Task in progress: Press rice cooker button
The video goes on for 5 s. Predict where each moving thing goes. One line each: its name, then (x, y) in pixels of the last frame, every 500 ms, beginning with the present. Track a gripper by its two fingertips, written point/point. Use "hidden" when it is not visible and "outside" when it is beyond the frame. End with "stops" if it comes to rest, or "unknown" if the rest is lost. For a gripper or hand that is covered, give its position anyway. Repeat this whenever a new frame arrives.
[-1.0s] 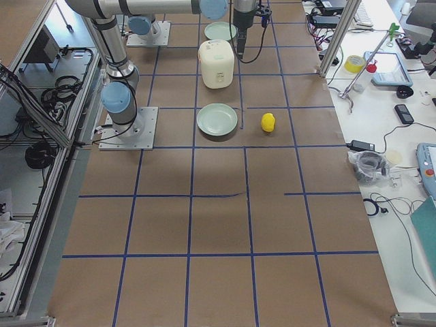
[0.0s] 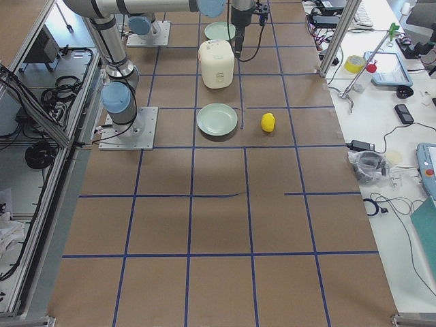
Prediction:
black robot gripper: (238, 57)/(238, 56) (236, 55)/(236, 54) (232, 52)/(232, 51) (227, 49)/(228, 49) (224, 50)/(225, 49) (222, 52)/(223, 51) (220, 54)/(221, 53) (219, 55)/(220, 55) (218, 58)/(218, 57) (220, 53)/(221, 51) (224, 48)/(225, 46)

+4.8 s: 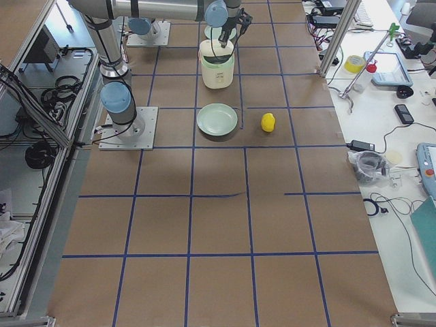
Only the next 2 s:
white rice cooker lid: (216, 48) (215, 37) (213, 27) stops
black robot gripper: (223, 48)/(223, 46) (226, 47)/(227, 46) (230, 47)/(230, 46) (231, 52)/(231, 51) (232, 57)/(233, 55)

